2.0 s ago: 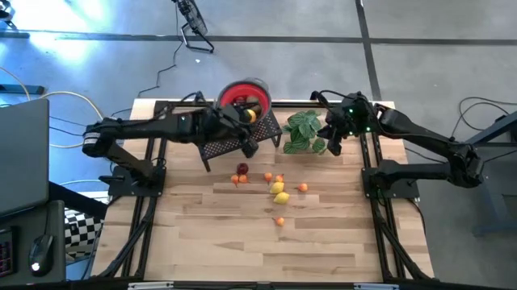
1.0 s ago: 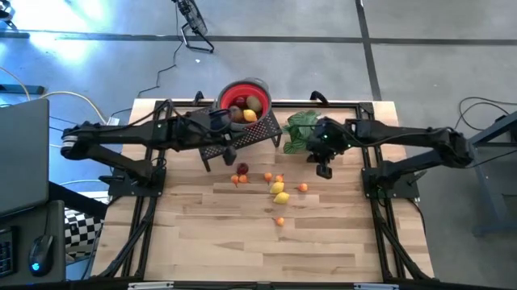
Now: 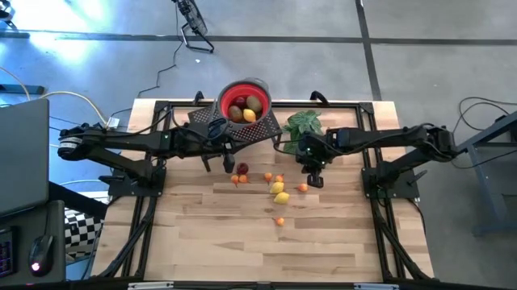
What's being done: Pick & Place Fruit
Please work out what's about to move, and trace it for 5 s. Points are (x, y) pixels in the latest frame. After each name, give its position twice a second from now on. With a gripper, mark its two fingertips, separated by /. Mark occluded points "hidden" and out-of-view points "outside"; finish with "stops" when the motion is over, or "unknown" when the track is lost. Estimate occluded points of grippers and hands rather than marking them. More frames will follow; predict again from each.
robot's right gripper: (302, 173)/(302, 173) (302, 174)/(302, 174) (301, 179)/(301, 173) (303, 189)/(302, 176) (302, 189)/(303, 176) (300, 195)/(299, 183) (305, 194)/(304, 183) stops

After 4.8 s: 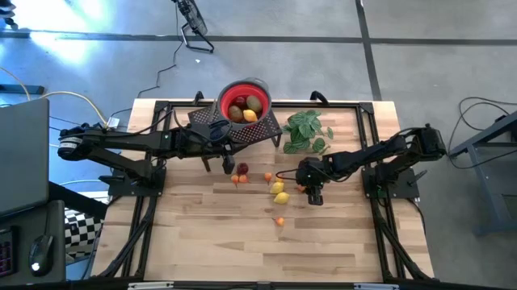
orange cherry: (301, 187) (297, 175) (289, 150) (286, 114) (285, 98) (270, 101) (265, 104) (264, 107) stops
robot's left gripper: (248, 145)/(248, 145) (248, 141)/(248, 141) (244, 131)/(244, 131) (241, 115)/(241, 115) (243, 96)/(243, 96) (242, 87)/(244, 90) (249, 97)/(251, 106) (252, 99)/(254, 109) (258, 102)/(260, 112) (258, 105)/(259, 110) (259, 107)/(259, 108)
robot's right gripper: (302, 192)/(301, 186) (297, 186)/(296, 180) (287, 155)/(288, 148) (282, 113)/(285, 107) (284, 101)/(286, 94) (268, 104)/(269, 98) (260, 113)/(261, 106) stops

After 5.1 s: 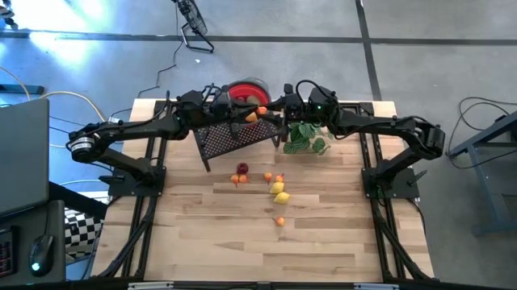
orange cherry: (262, 110) (262, 110) (261, 110) (258, 107) (250, 97) (240, 98) (243, 106) stops
robot's left gripper: (259, 108)/(259, 108) (259, 107)/(259, 107) (258, 106)/(258, 106) (258, 104)/(258, 104) (249, 93)/(249, 93) (239, 93)/(239, 93) (245, 100)/(245, 100) (244, 100)/(244, 100) (242, 99)/(245, 100) (243, 91)/(247, 94) (248, 100)/(249, 100)
robot's right gripper: (260, 114)/(260, 107) (260, 114)/(260, 107) (260, 114)/(261, 106) (263, 116)/(267, 102) (275, 107)/(280, 94) (276, 105)/(282, 93) (276, 105)/(282, 93) (276, 105)/(282, 93) (276, 105)/(282, 93) (276, 105)/(282, 93) (277, 111)/(281, 99)

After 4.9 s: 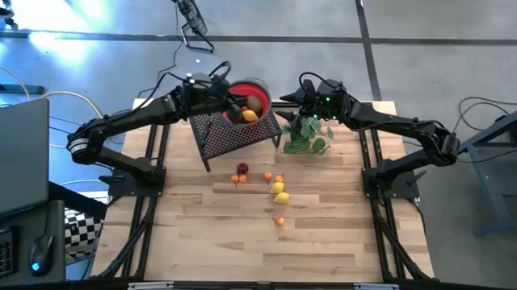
robot's left gripper: (246, 96)/(248, 98) (250, 104)/(251, 105) (250, 104)/(251, 105) (256, 118)/(256, 118) (259, 135)/(260, 136) (260, 152)/(260, 153) stops
robot's right gripper: (276, 111)/(280, 99) (281, 107)/(284, 98) (283, 109)/(285, 102) (286, 123)/(286, 120) (287, 154)/(287, 152) (287, 170)/(287, 168) (285, 160)/(285, 158) (281, 167)/(281, 167) (274, 185)/(274, 185) (275, 191)/(273, 183) (276, 193)/(273, 181)

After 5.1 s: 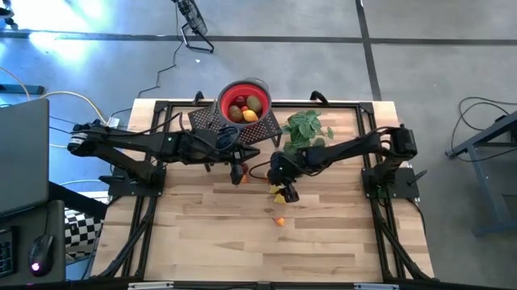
yellow lemon: (277, 188) (277, 188) (277, 188) (277, 188) (276, 188) (275, 187) (270, 167) (270, 138) (261, 120) (249, 105) (244, 100)
yellow lemon: (281, 198) (284, 203) (284, 207) (282, 210) (278, 211) (276, 210) (275, 211) (274, 210) (276, 210) (279, 210) (281, 210)
robot's left gripper: (260, 151)/(260, 152) (260, 151)/(260, 152) (260, 151)/(261, 152) (260, 151)/(261, 152) (260, 151)/(261, 152) (260, 151)/(261, 152) (254, 140)/(255, 141) (242, 125)/(242, 125) (228, 114)/(229, 115) (225, 117)/(225, 118) (225, 117)/(225, 118)
robot's right gripper: (275, 193)/(272, 182) (277, 192)/(274, 181) (277, 193)/(273, 182) (277, 193)/(273, 182) (277, 191)/(274, 182) (277, 192)/(273, 183) (272, 176)/(269, 165) (268, 145)/(269, 133) (263, 122)/(266, 111) (247, 108)/(252, 97) (242, 105)/(245, 96)

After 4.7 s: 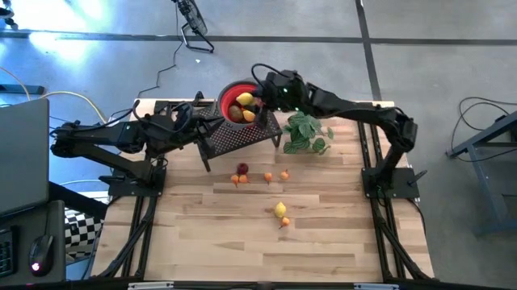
yellow lemon: (280, 209) (281, 210) (280, 211) (277, 209) (275, 208) (271, 206) (267, 205) (264, 202) stops
robot's left gripper: (225, 117)/(225, 118) (225, 117)/(225, 118) (224, 118)/(225, 119) (225, 118)/(225, 119) (225, 118)/(225, 119) (225, 118)/(225, 119) (225, 120)/(226, 120) (225, 120)/(226, 121) (226, 121)/(227, 122) (232, 128)/(232, 129) (242, 139)/(242, 139)
robot's right gripper: (244, 106)/(248, 95) (243, 107)/(246, 97) (244, 106)/(247, 96) (244, 107)/(247, 97) (243, 107)/(247, 93) (246, 98)/(250, 84) (247, 97)/(251, 85) (247, 98)/(249, 92) (255, 98)/(255, 96) (259, 97)/(259, 97) (264, 88)/(264, 88)

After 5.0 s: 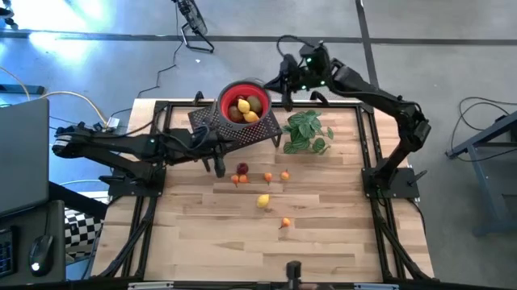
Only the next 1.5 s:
robot's left gripper: (242, 139)/(242, 139) (230, 121)/(230, 121) (216, 119)/(216, 119) (216, 120)/(216, 120)
robot's right gripper: (264, 88)/(264, 88) (280, 98)/(280, 98) (288, 120)/(288, 120) (290, 144)/(290, 144)

